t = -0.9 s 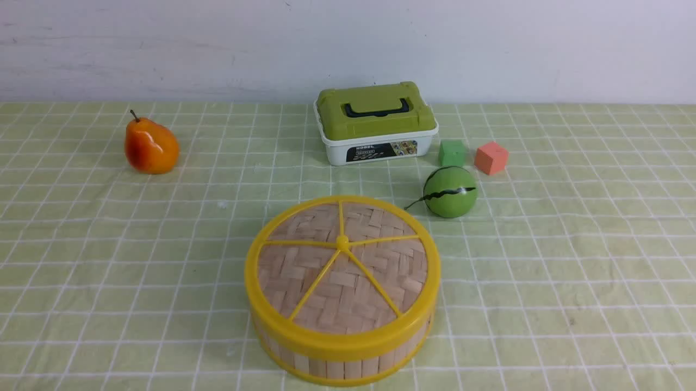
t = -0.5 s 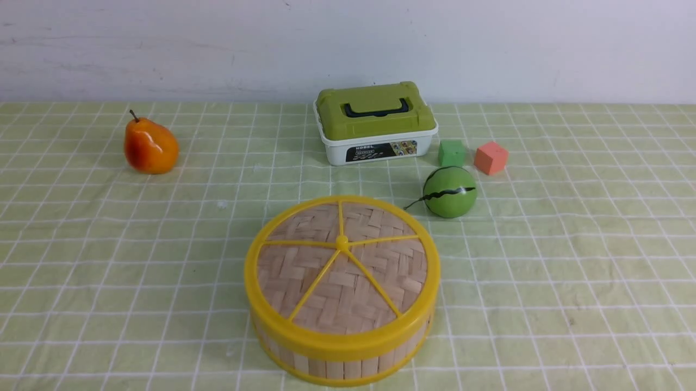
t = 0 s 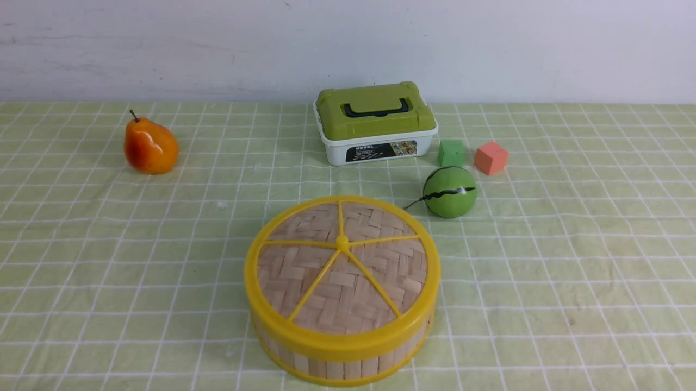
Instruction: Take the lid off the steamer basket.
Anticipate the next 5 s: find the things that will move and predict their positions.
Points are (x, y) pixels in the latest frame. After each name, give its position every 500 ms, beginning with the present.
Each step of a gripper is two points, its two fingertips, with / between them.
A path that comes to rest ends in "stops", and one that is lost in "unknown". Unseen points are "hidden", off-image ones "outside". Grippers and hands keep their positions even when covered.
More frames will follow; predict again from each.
yellow-rimmed woven steamer lid: (343, 272) (343, 272) (343, 272) (343, 272) (343, 272) (343, 272) (343, 272) (343, 273) (343, 274) (421, 269) (550, 261)
robot's right gripper: outside outside outside outside outside (675, 226)/(676, 225) (401, 215)/(412, 207) (316, 250)/(347, 227) (318, 248)/(332, 239) (335, 190)/(342, 185) (554, 183)/(563, 180)

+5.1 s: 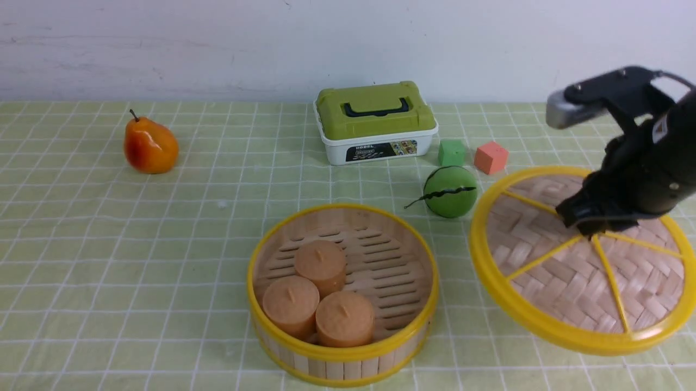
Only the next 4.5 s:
yellow-rimmed woven steamer lid: (585, 258) (551, 297) (548, 303) stops
robot's right gripper: (568, 216)/(577, 214) (531, 268)/(550, 267) (617, 126)/(651, 123) outside outside outside outside stops

